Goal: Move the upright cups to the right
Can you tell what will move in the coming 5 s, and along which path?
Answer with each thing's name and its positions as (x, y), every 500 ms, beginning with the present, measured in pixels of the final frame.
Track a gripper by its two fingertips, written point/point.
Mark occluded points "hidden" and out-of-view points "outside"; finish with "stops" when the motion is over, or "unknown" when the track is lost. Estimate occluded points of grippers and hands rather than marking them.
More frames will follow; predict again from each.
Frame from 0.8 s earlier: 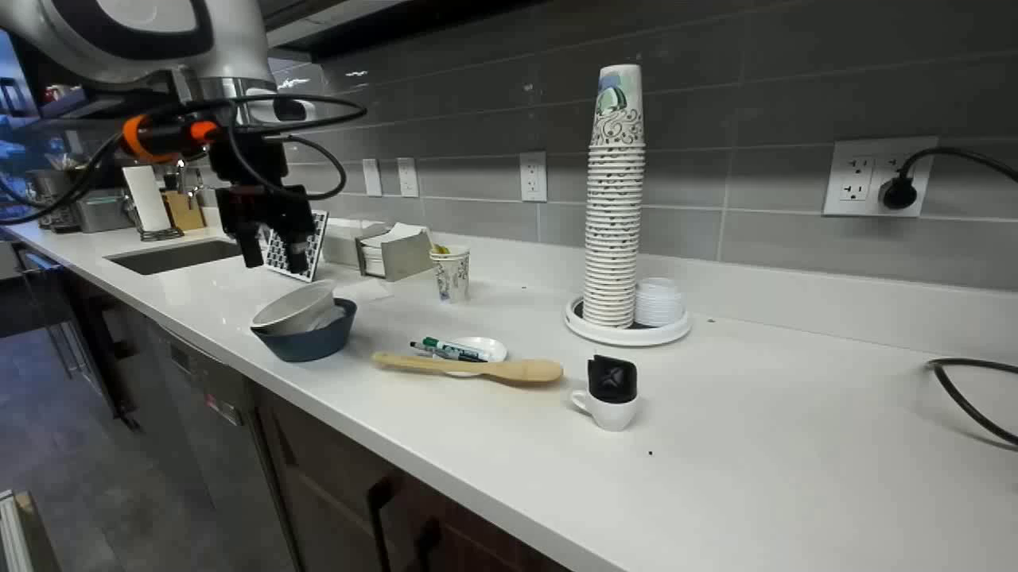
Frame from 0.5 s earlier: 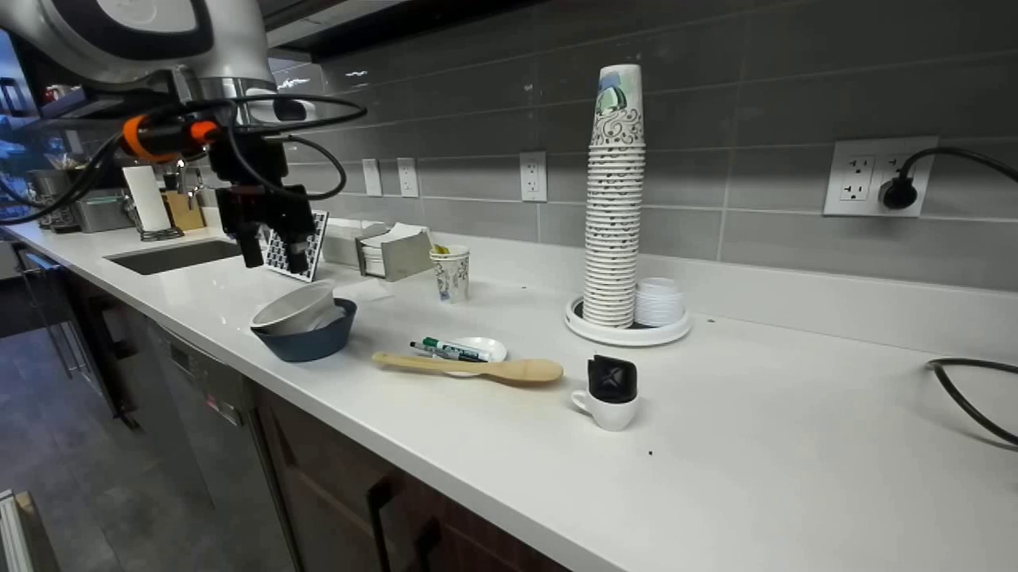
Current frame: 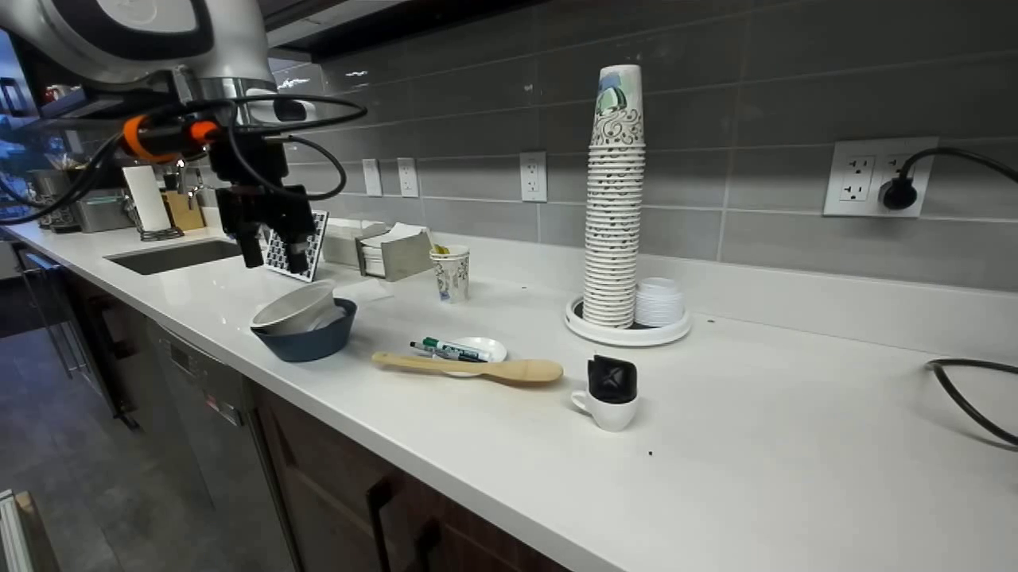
gripper: (299, 271)/(259, 267) (299, 271)/(259, 267) (339, 255)/(301, 256) (410, 219)/(370, 224) (409, 218)/(369, 221) (417, 236)/(391, 231) (427, 246)/(404, 239) (436, 250)/(424, 235) (448, 254)/(440, 237) (449, 273)/(445, 262) (447, 276)/(447, 275)

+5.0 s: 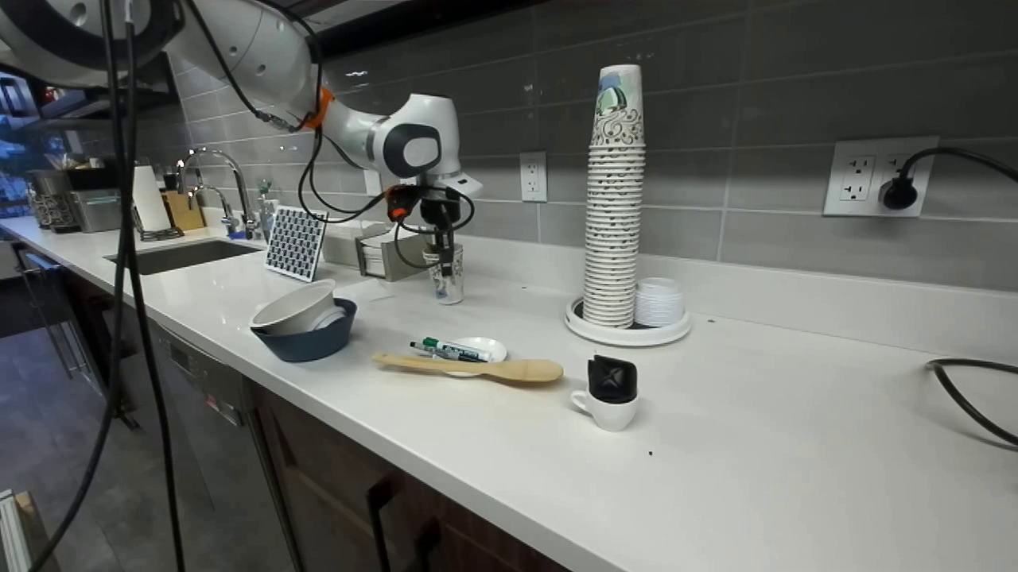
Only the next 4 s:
patterned paper cup: (445, 273) (436, 254) (431, 248) (446, 267) (523, 270) (598, 297) (615, 322) (616, 329) (614, 333)
gripper: (447, 276)/(447, 275) (445, 245)/(445, 244) (435, 252)/(434, 251) (440, 272)/(440, 271) (518, 275)/(518, 274) (589, 302)/(590, 301) (603, 319)/(605, 318) (605, 310)/(625, 298) (585, 240)/(609, 215)

